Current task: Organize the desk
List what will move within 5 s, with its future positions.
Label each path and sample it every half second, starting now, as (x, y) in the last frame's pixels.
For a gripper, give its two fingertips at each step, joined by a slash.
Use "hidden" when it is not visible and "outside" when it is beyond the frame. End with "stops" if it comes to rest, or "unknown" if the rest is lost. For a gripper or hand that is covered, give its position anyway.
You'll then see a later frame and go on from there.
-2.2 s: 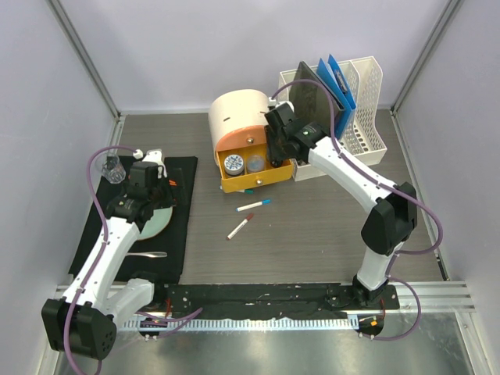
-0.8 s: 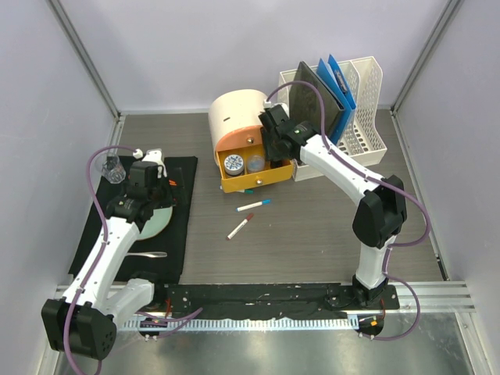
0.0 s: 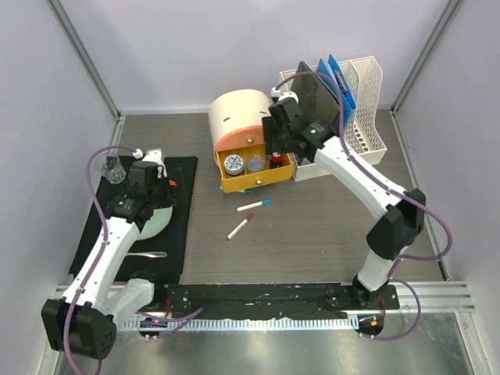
robot's left gripper: (157, 197)/(185, 193) (161, 185)/(188, 180) (182, 143)/(206, 136) (192, 108)/(211, 99) (199, 99)/(212, 85) (204, 99)/(214, 86) (210, 107)/(219, 94) stops
robot's right gripper: (268, 147)/(287, 144) (268, 177)/(284, 176) (256, 183)/(270, 183) (255, 188)/(269, 188) (255, 189)/(269, 189) (254, 191)/(268, 191) (254, 186)/(268, 186) (256, 182)/(266, 182) (256, 182)/(262, 182) stops

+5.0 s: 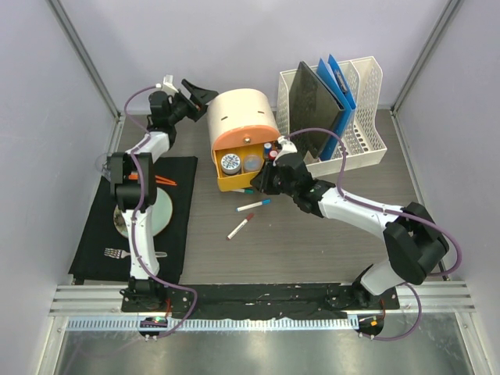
yellow drawer: (250, 167) (250, 166) (250, 163) (250, 160) (249, 157) (249, 154) (250, 155) (251, 155) (252, 155) (255, 155) (256, 155)
robot's left gripper: (211, 106)/(218, 93) (211, 109)/(217, 95) (212, 111)/(217, 97) (212, 111)/(217, 97) (212, 111)/(217, 97) (212, 111)/(217, 98) (213, 112)/(217, 99) (206, 114)/(213, 101) (194, 123)/(206, 112) (203, 159)/(222, 156) (199, 160)/(219, 160)
robot's right gripper: (253, 181)/(259, 181) (252, 180)/(258, 181) (253, 176)/(258, 177) (251, 168)/(256, 168) (249, 160)/(255, 161) (249, 157)/(254, 157) (246, 158)/(258, 158) (247, 155)/(260, 154) (252, 171)/(265, 171) (253, 177)/(264, 178) (258, 173)/(268, 174)

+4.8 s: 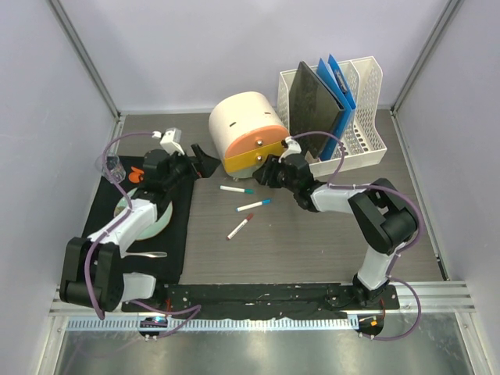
cream drawer organizer: (248, 134) (248, 134) (248, 134) (248, 134) (249, 135) (252, 137) (256, 139) stops
grey-green drawer: (255, 169) (257, 168) (257, 167) (257, 167) (258, 169) (260, 171) (261, 174) (261, 176) (262, 179) stops
robot's left gripper: (199, 162)/(218, 160) (205, 166)/(225, 168) (209, 171)/(230, 174) (210, 175)/(232, 176) (211, 172)/(234, 171) stops
robot's right gripper: (254, 174)/(265, 174) (257, 172)/(267, 172) (258, 169)/(264, 169) (259, 169)/(263, 169) (259, 169)/(263, 170) (260, 174)/(264, 174) (260, 178)/(264, 178) (261, 184)/(266, 185) (260, 189)/(265, 189) (261, 193)/(265, 193) (260, 195)/(266, 196)

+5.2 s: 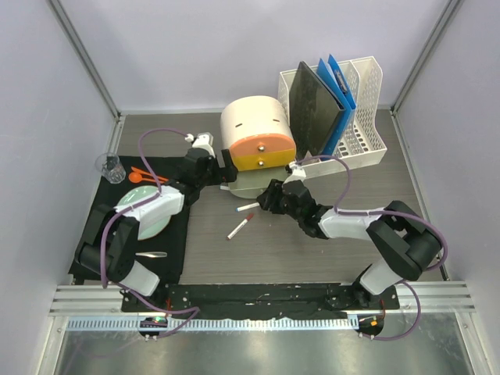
robot's left gripper: (212, 172)/(236, 169) (200, 170)/(225, 166) (187, 188)/(213, 183) (192, 180)/(217, 175) (196, 183)/(220, 179) (195, 186)/(220, 183) (197, 191)/(222, 189) (203, 207)/(228, 208) (202, 208)/(228, 209) (216, 203)/(239, 206) (219, 199)/(239, 202)
robot's right gripper: (258, 198)/(270, 199) (265, 189)/(278, 190) (291, 184)/(310, 189) (299, 186)/(320, 192) (303, 189)/(324, 196) (302, 191)/(324, 197) (302, 191)/(324, 198) (302, 192)/(324, 198) (301, 194)/(323, 200) stops

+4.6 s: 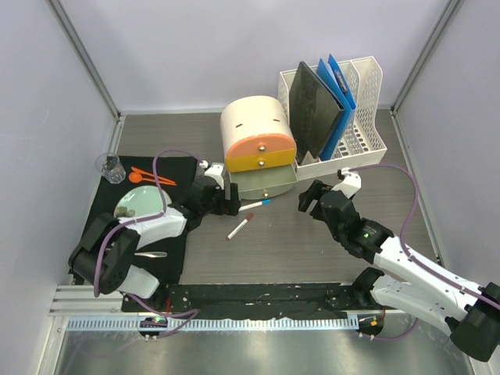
green-capped marker: (243, 194) (243, 194) (243, 194) (243, 194) (241, 195) (237, 200) (229, 207) (222, 198) (231, 190) (256, 186) (260, 179)
robot's left gripper: (217, 200)/(240, 203) (220, 198)/(239, 201) (222, 199)/(237, 202) (226, 203)/(237, 206) (229, 205)/(236, 207) (232, 208)/(235, 209) (224, 220)/(227, 221) (211, 217)/(214, 217) (220, 204)/(222, 205) (244, 192)/(246, 194) (248, 183)/(249, 185)

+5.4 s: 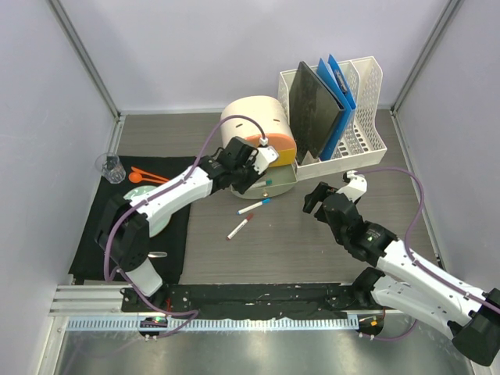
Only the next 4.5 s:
green-capped marker: (255, 185) (259, 183) (263, 180) stops
brown-capped marker: (240, 227) (240, 227) (240, 227) (240, 227) (240, 227) (240, 227) (240, 227) (239, 230) (237, 235) (236, 239)
robot's left gripper: (246, 180)/(250, 185) (232, 176)/(243, 187) (208, 191)/(232, 207) (201, 199)/(227, 208) (198, 217)/(224, 221) (207, 231)/(233, 237) (219, 229)/(242, 236) (232, 227)/(242, 230) (240, 234)/(241, 234) (233, 241)/(234, 241)
robot's right gripper: (307, 197)/(328, 204) (304, 199)/(326, 205) (293, 201)/(316, 207) (289, 206)/(313, 212) (289, 206)/(312, 213) (289, 206)/(313, 213) (290, 207)/(314, 214) stops

